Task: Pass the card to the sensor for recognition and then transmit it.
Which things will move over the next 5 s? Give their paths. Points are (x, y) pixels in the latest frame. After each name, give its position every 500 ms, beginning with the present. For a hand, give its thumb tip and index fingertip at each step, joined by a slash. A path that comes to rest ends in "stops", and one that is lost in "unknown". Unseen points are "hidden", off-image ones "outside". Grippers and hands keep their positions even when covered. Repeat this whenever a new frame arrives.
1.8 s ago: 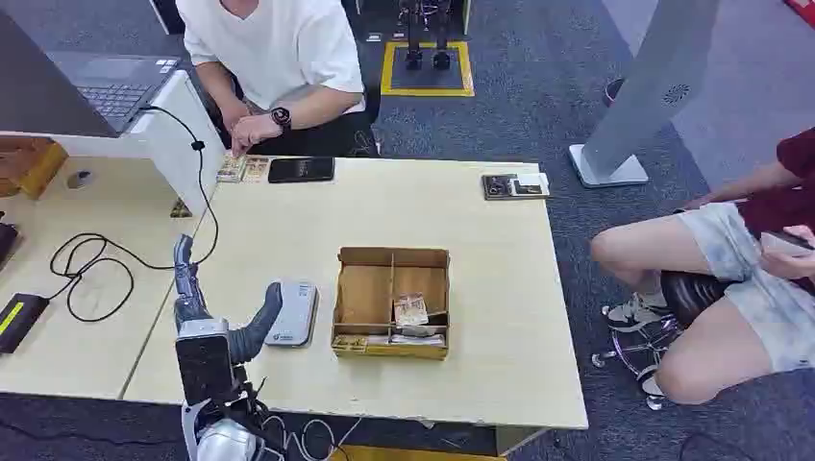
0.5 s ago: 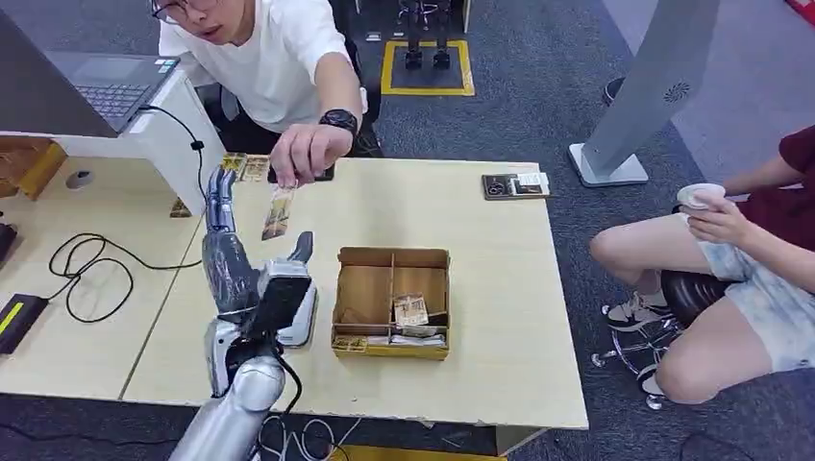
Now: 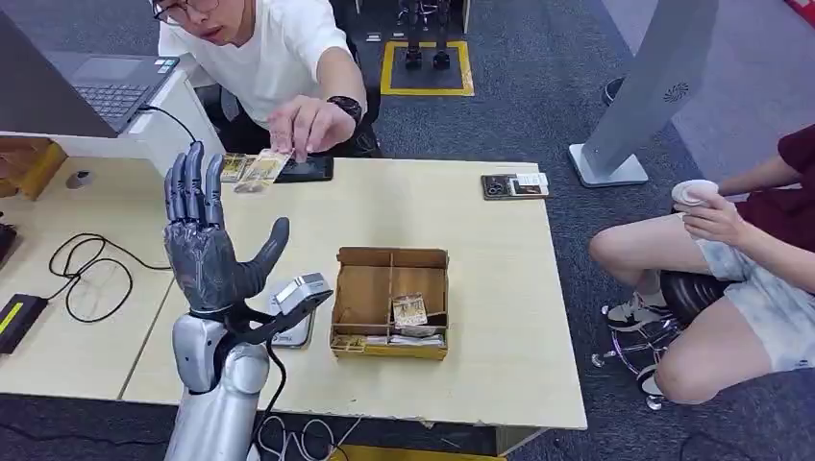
yellow printed card: (261, 171) (271, 202) (276, 211) (286, 218) (297, 225) (298, 239) (294, 258) (290, 276) (286, 288) (283, 298) (280, 307)
white handheld controller: (695, 197) (679, 196) (675, 196) (668, 208) (661, 221) (653, 234) (645, 248) (637, 262) (633, 272) (631, 281) (629, 288)
robot hand: (283, 220)/(218, 155) (278, 225)/(211, 155) (279, 237)/(266, 195) (282, 235)/(273, 207) (285, 233)/(280, 218) (285, 243)/(281, 233) (282, 261)/(279, 251) (279, 279)/(277, 269) (278, 290)/(275, 280) (276, 299)/(274, 289) (278, 308)/(276, 297)
human hand (with watch) on the left: (283, 148)/(278, 153) (285, 173)/(278, 178) (290, 180)/(283, 186) (337, 190)/(334, 199) (384, 201)/(386, 212) (402, 205)/(406, 218) stops
human hand (holding controller) on the right: (690, 192)/(675, 208) (674, 195)/(661, 209) (666, 194)/(657, 209) (658, 204)/(649, 217) (650, 215)/(641, 225) (645, 227)/(636, 237) (642, 242)/(631, 252) (639, 256)/(627, 267) (634, 266)/(624, 277) (630, 275)/(620, 285) (627, 283)/(617, 292)

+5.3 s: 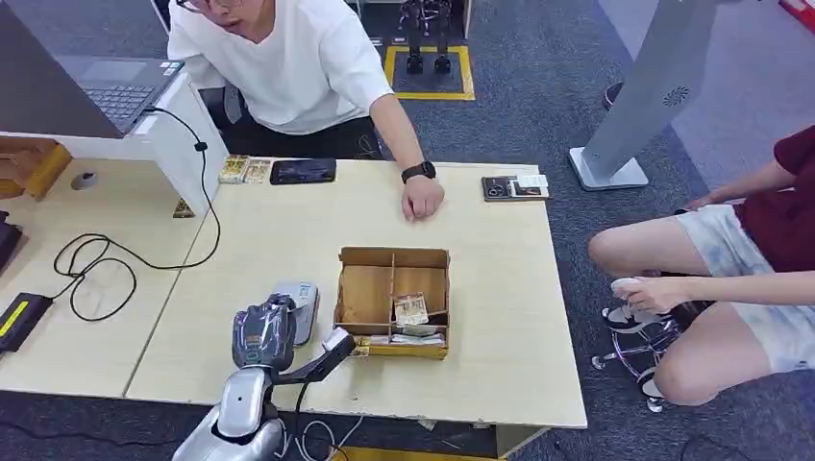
yellow printed card: (280, 309) (281, 309) (295, 301) (287, 273) (278, 246) (260, 202) (253, 174) stops
white handheld controller: (629, 290) (630, 274) (651, 237) (643, 224) (636, 210) (659, 201) (704, 208) (713, 221) (711, 234) (709, 247) (693, 245)
robot hand: (287, 309)/(285, 299) (288, 311)/(287, 301) (292, 303)/(288, 293) (282, 277)/(278, 267) (272, 251)/(268, 242) (294, 260)/(258, 212) (314, 271)/(263, 208) (322, 301)/(278, 234) (328, 336)/(295, 265) (334, 372)/(312, 297) (342, 376)/(324, 307)
human hand (with watch) on the left: (404, 208)/(409, 220) (404, 208)/(409, 220) (383, 201)/(387, 214) (340, 216)/(341, 230) (296, 231)/(295, 245) (273, 192)/(268, 206) (244, 159)/(242, 170) (245, 153)/(243, 163) (254, 152)/(251, 162) (264, 152)/(259, 160) (322, 167)/(321, 179)
human hand (holding controller) on the right: (627, 284)/(616, 294) (633, 266)/(623, 279) (646, 232)/(637, 245) (639, 218)/(627, 230) (632, 205)/(618, 216) (653, 195)/(643, 208) (697, 200)/(686, 212) (706, 212)/(695, 225) (706, 226)/(694, 238) (705, 239)/(693, 251) (687, 237)/(675, 248)

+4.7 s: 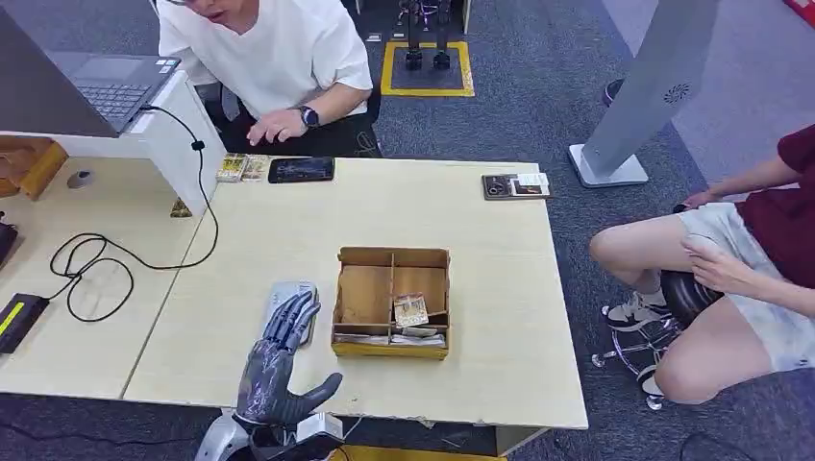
yellow printed card: hidden hidden hidden hidden hidden hidden (349, 321) (349, 319) (352, 288) (356, 243) (352, 219)
white handheld controller: (703, 252) (686, 241) (676, 238) (670, 237) (665, 230) (660, 224) (659, 222) (670, 209) (669, 179) (656, 151) (643, 147)
robot hand: (339, 377)/(318, 304) (344, 376)/(327, 308) (356, 368)/(336, 300) (359, 362)/(340, 294) (356, 360)/(344, 294) (351, 345)/(346, 283) (347, 329)/(345, 297) (344, 322)/(344, 309) (343, 290)/(343, 278) (341, 244)/(341, 233) (339, 217)/(341, 204)
human hand (with watch) on the left: (255, 134)/(250, 144) (367, 190)/(369, 202) (368, 191)/(371, 203) (368, 190)/(372, 203) (368, 191)/(372, 203) (368, 191)/(372, 204) (368, 191)/(372, 204) (368, 190)/(372, 203) (367, 189)/(371, 201) (364, 192)/(369, 205) (354, 206)/(362, 224)
human hand (holding controller) on the right: (698, 243)/(685, 253) (680, 233)/(669, 245) (671, 233)/(661, 244) (665, 233)/(657, 243) (660, 225)/(650, 235) (656, 219)/(645, 228) (655, 217)/(645, 227) (666, 204)/(656, 215) (666, 174)/(656, 187) (653, 145)/(643, 159) (640, 141)/(630, 154)

